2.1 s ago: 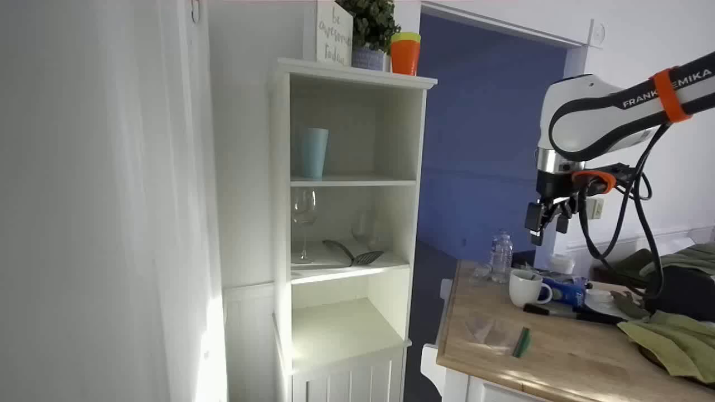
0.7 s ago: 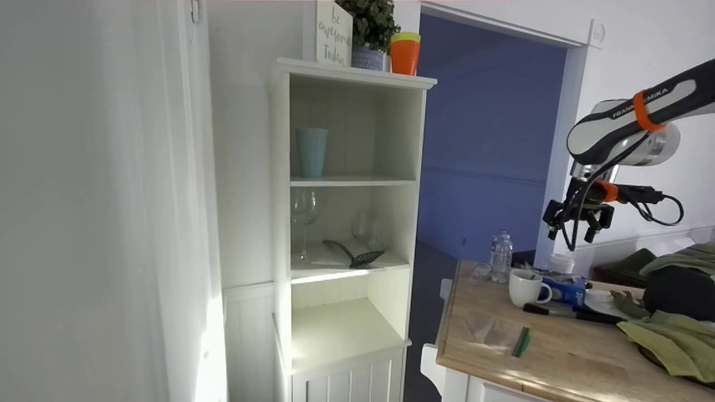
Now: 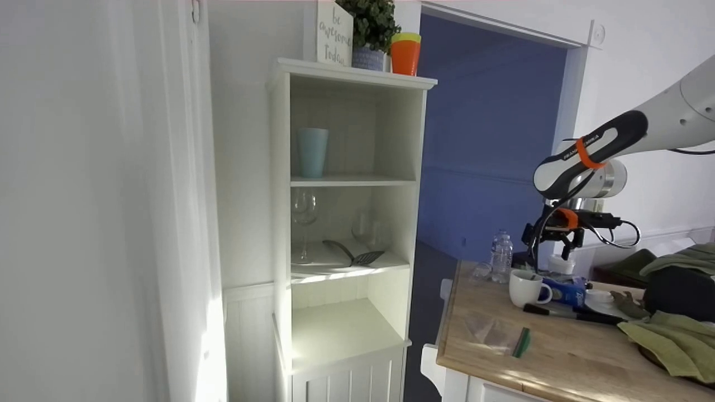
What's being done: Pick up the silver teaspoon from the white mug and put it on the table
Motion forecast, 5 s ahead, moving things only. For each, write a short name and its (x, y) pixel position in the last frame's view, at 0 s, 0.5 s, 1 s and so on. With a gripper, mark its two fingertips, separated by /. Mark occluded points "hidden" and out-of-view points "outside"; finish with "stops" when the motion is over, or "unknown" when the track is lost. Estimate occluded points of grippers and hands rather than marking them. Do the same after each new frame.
silver teaspoon: (526, 285) (526, 285) (526, 285) (526, 285) (526, 285) (526, 285) (526, 285) (526, 285) (526, 281) (528, 270) (528, 256)
gripper: (564, 258)/(532, 257) (563, 258)/(532, 257) (563, 264)/(532, 262) (563, 270)/(533, 267) (552, 275)/(529, 272) (542, 277)/(524, 276) (540, 280)/(525, 279) (534, 281)/(530, 280) (534, 275)/(531, 275) (536, 265)/(533, 265) (535, 253)/(532, 253)

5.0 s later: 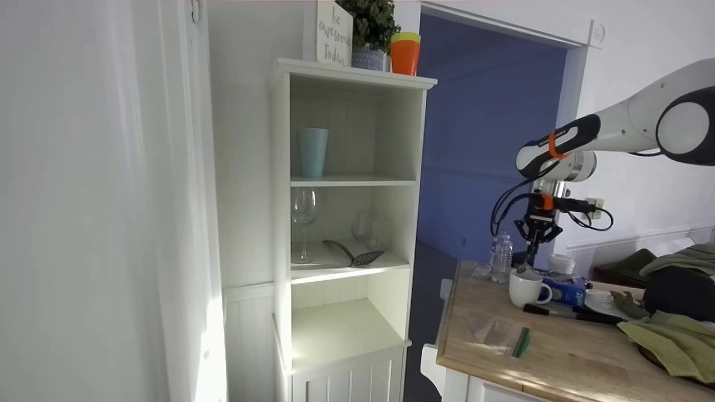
silver teaspoon: (528, 256) (517, 260) (504, 265) (495, 270) (491, 272) (487, 277) (486, 287) (486, 295) stops
gripper: (535, 253)/(532, 253) (527, 253)/(524, 252) (515, 266)/(512, 266) (508, 272)/(505, 272) (507, 273)/(505, 273) (495, 279)/(492, 280) (493, 288)/(490, 288) (493, 294)/(490, 294) (497, 295)/(486, 297) (503, 297)/(482, 300) (526, 277)/(497, 279)

